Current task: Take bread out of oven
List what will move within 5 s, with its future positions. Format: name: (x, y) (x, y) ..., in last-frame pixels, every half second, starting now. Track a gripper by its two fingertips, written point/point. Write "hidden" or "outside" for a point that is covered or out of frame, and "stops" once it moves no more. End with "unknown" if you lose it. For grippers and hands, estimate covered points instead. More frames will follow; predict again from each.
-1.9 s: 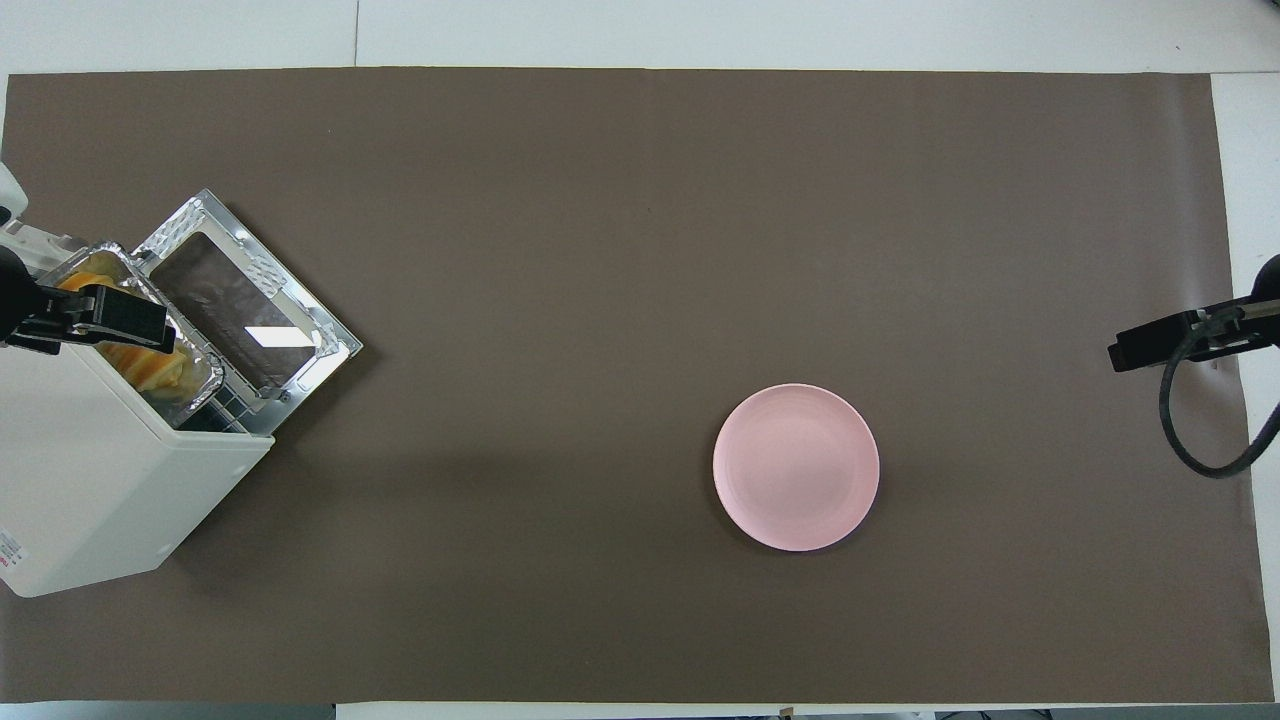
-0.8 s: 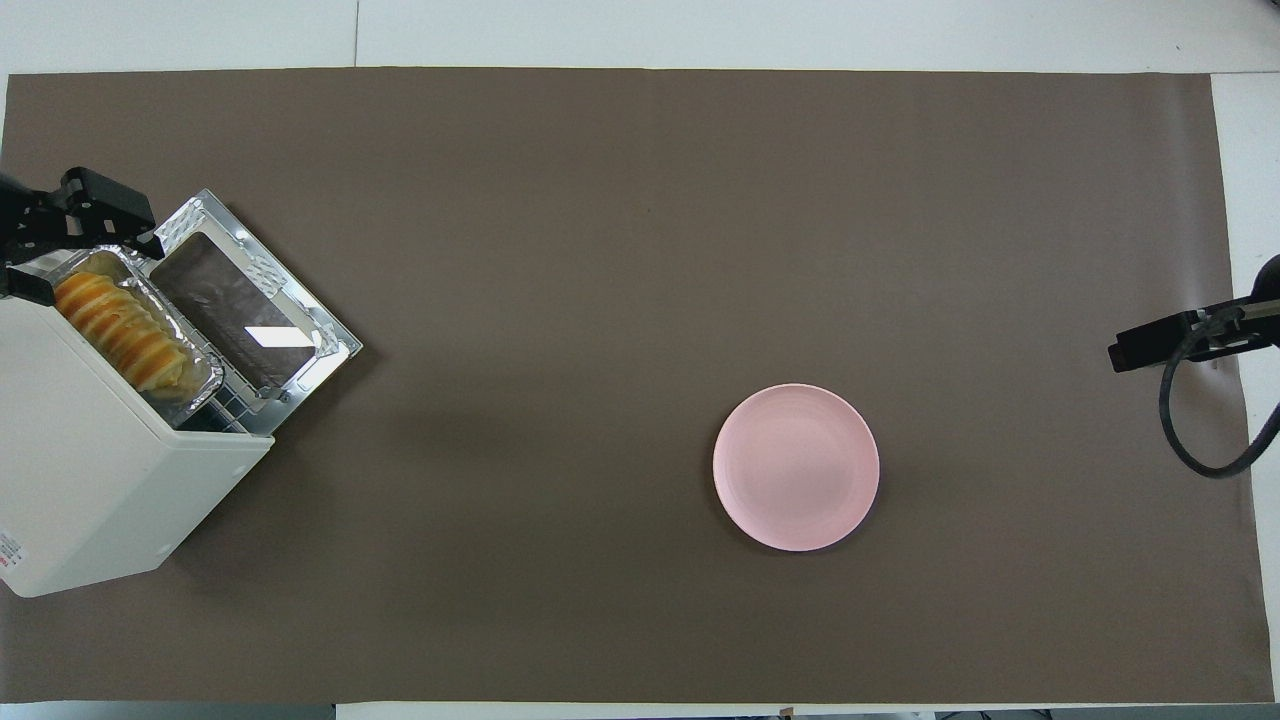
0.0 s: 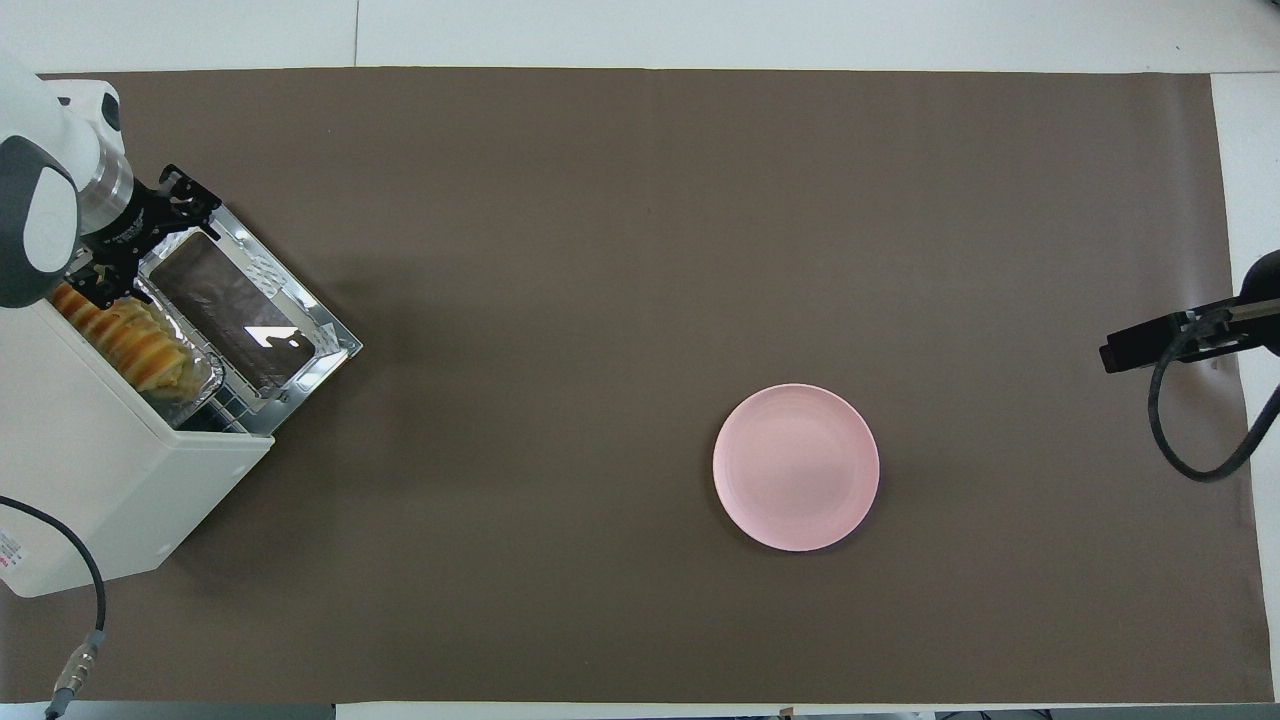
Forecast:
aluminium foil tray: (128, 336) (128, 336) (134, 336) (205, 293) (407, 307) (558, 330) (578, 340) stops
golden ridged bread loaf: (122, 332) (122, 332) (132, 334) (207, 270) (413, 286) (566, 311) (586, 320) stops
robot's left gripper: (204, 233)/(142, 291) (225, 278)/(168, 333) (214, 309)/(188, 335) (243, 251)/(242, 252) (513, 281)/(512, 281) (624, 347)/(623, 347) (629, 316)/(579, 318) (417, 255)/(327, 280) (188, 288)/(84, 317) (187, 326)/(82, 343) (186, 328)/(81, 343)
robot's right gripper: (1216, 337)/(1111, 357) (1220, 337)/(1115, 357) (1222, 343)/(1117, 362) (1223, 343)/(1118, 362) (1221, 343)/(1116, 362) (1219, 344)/(1115, 364) (1214, 345)/(1110, 365) (1092, 340)/(988, 350) (834, 333)/(745, 326) (674, 365)/(600, 350) (677, 365)/(608, 350)

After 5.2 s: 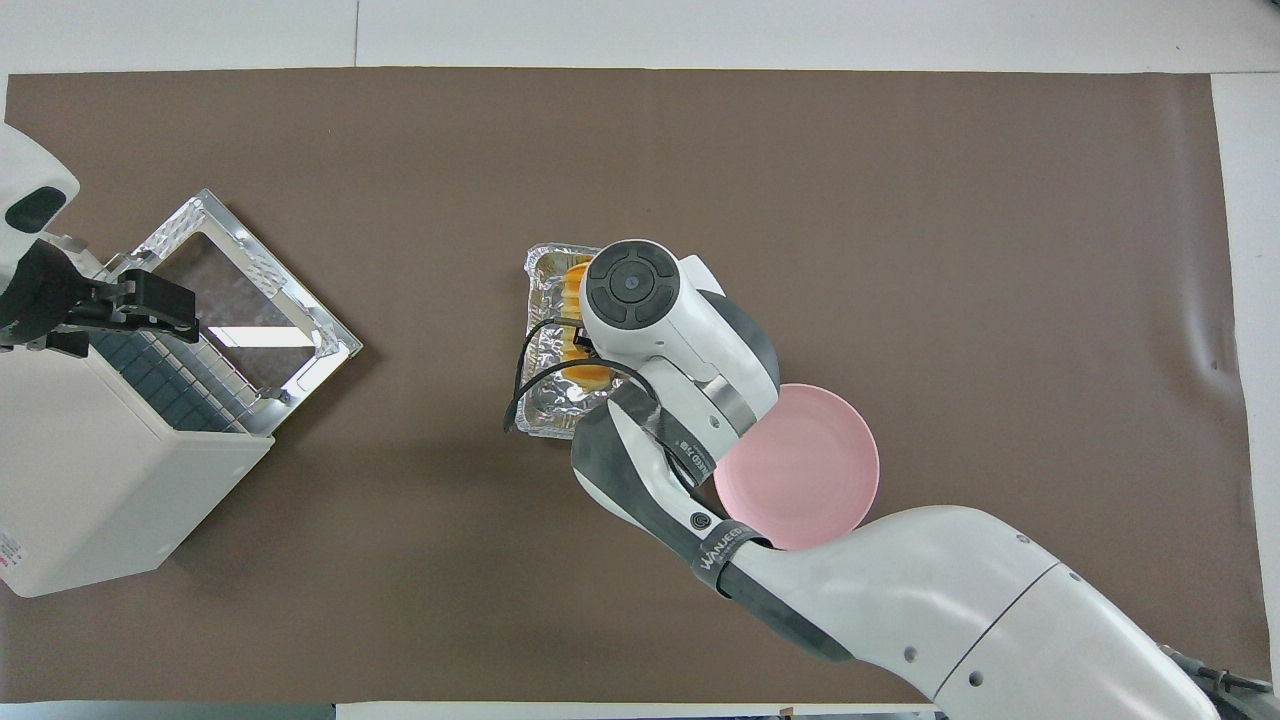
aluminium foil tray: (580, 342) (586, 342) (628, 295) (764, 229) (816, 235) (826, 236) stops
golden ridged bread loaf: (588, 322) (595, 324) (641, 273) (770, 212) (813, 220) (818, 222) (818, 222) (820, 222) (827, 222) (837, 223) (841, 253)
robot's left gripper: (185, 327)/(81, 342) (163, 336)/(53, 346) stops
robot's right gripper: (670, 364)/(612, 352) (635, 357)/(632, 356) (667, 319)/(665, 319) (822, 236)/(821, 236) (863, 248)/(862, 248) (900, 264)/(853, 266) (900, 248)/(827, 254) (868, 234)/(800, 241) (846, 231)/(819, 233) (844, 235)/(838, 236) (858, 238)/(851, 238)

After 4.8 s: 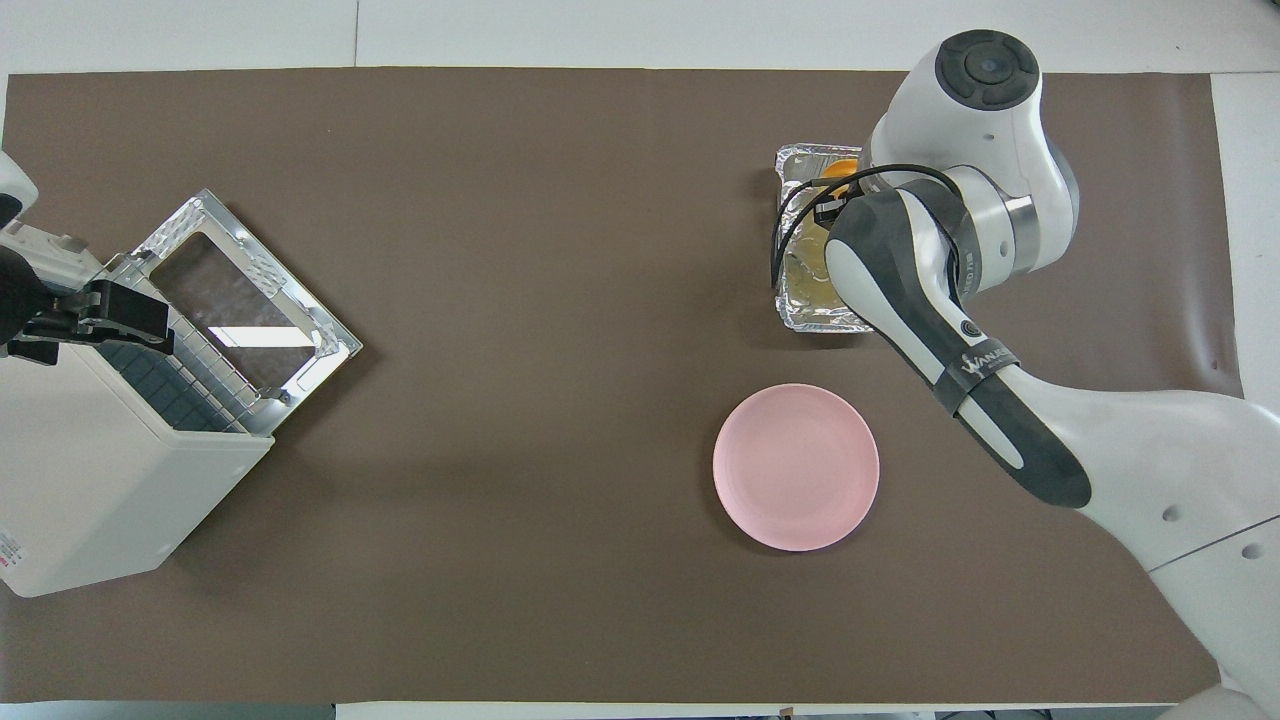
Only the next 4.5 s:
golden ridged bread loaf: (848, 224) (832, 296) (804, 407) (793, 472) stops
robot's right gripper: (855, 232)/(848, 232) (858, 283)/(850, 283) (812, 429)/(804, 429) (802, 490)/(795, 490) (811, 489)/(792, 489) (849, 457)/(772, 452) (1029, 353)/(936, 361) (1151, 364)/(1043, 381) (1240, 336)/(1127, 352) (1189, 346)/(1084, 362)

